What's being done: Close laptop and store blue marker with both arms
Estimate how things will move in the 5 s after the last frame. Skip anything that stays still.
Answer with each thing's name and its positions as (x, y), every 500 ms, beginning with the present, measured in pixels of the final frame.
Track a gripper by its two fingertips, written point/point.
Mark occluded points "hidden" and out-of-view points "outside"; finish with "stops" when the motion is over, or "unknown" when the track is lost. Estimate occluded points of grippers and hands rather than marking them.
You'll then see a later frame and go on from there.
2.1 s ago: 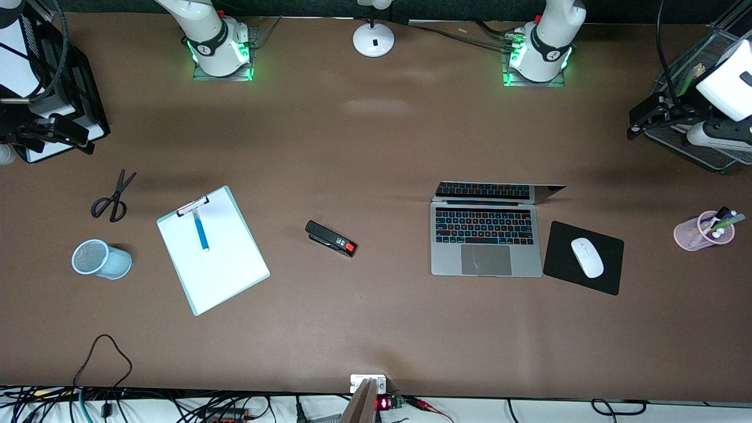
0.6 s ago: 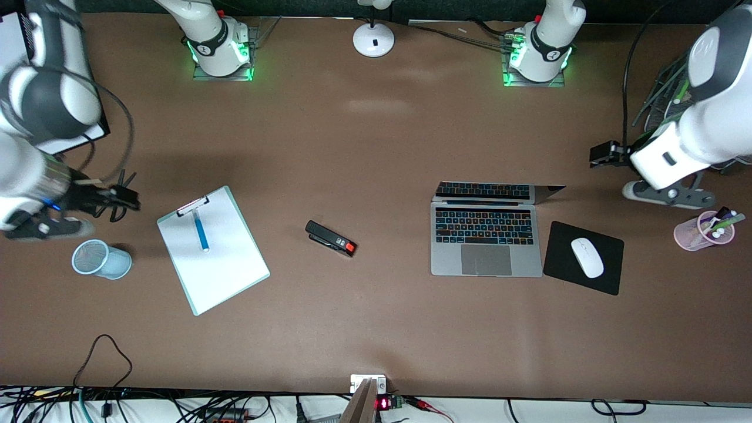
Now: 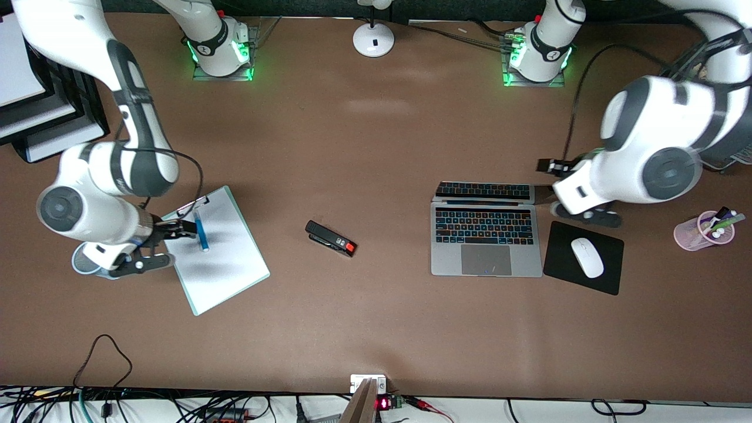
blue marker: (200, 229) (200, 229) (200, 229) (200, 229) (200, 229) (200, 229) (195, 231) (158, 247) (96, 252) (72, 250) (79, 246)
robot's left gripper: (543, 169)/(581, 176) (512, 166)/(548, 170) (507, 176)/(542, 178) (501, 196)/(535, 197) (496, 216)/(530, 218) (490, 233)/(523, 235) (486, 241)/(518, 242) (484, 244)/(515, 245) (483, 243)/(513, 243) (505, 262)/(538, 261) (573, 250)/(611, 249)
robot's right gripper: (158, 243)/(192, 235) (173, 250)/(205, 240) (183, 251)/(213, 241) (187, 252)/(212, 242) (193, 249)/(211, 242) (198, 248)/(207, 245) (198, 251)/(204, 249) (161, 259)/(168, 255) (85, 259)/(92, 253) (82, 263)/(87, 256) (85, 247)/(88, 240)

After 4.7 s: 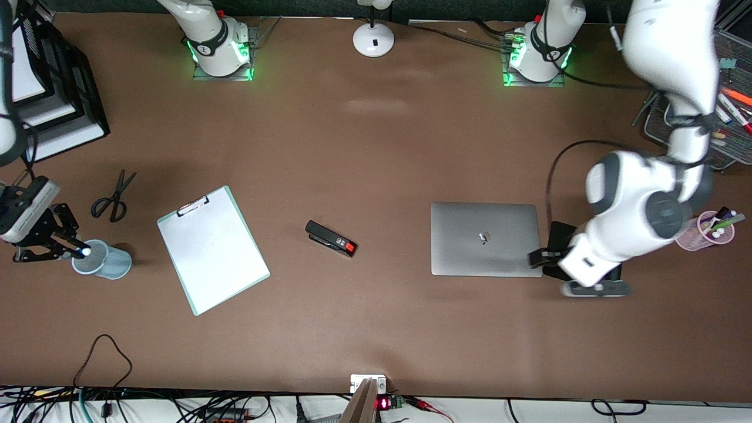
blue marker: (73, 249) (83, 244) (88, 242) (86, 247) (88, 249) (94, 253) (99, 258) stops
robot's left gripper: (531, 266)/(566, 266) (592, 234)/(632, 233) (617, 200)/(662, 199) (633, 165)/(681, 164) (638, 155)/(688, 155) (625, 136)/(675, 137) (627, 137)/(678, 137) (613, 144)/(662, 145) (618, 139)/(667, 139) (613, 134)/(662, 136) (612, 135)/(662, 136)
robot's right gripper: (83, 257)/(87, 250) (93, 245)/(96, 238) (98, 242)/(101, 236) (94, 246)/(97, 239) (97, 246)/(99, 240) (104, 244)/(106, 239) (94, 253)/(102, 232) (61, 255)/(79, 218) (94, 234)/(116, 198) (125, 212)/(159, 193) (101, 175)/(142, 173)

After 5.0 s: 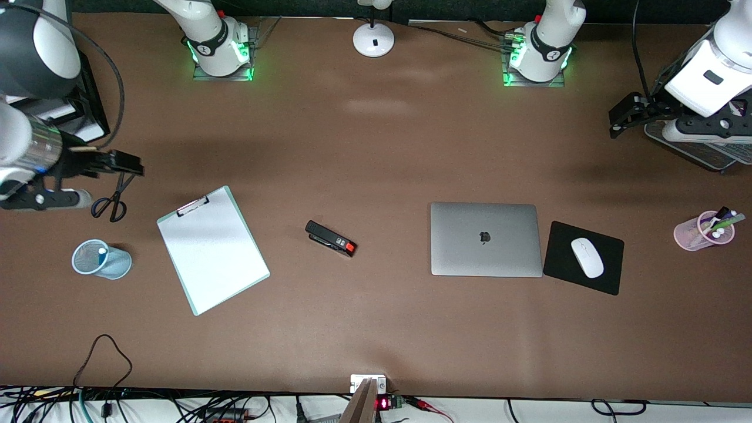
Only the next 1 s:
robot's left gripper: (612, 135)/(662, 136) (624, 133)/(675, 134) (628, 129)/(679, 130)
robot's right gripper: (100, 174)/(141, 172) (32, 152)/(79, 155) (36, 141)/(83, 143)

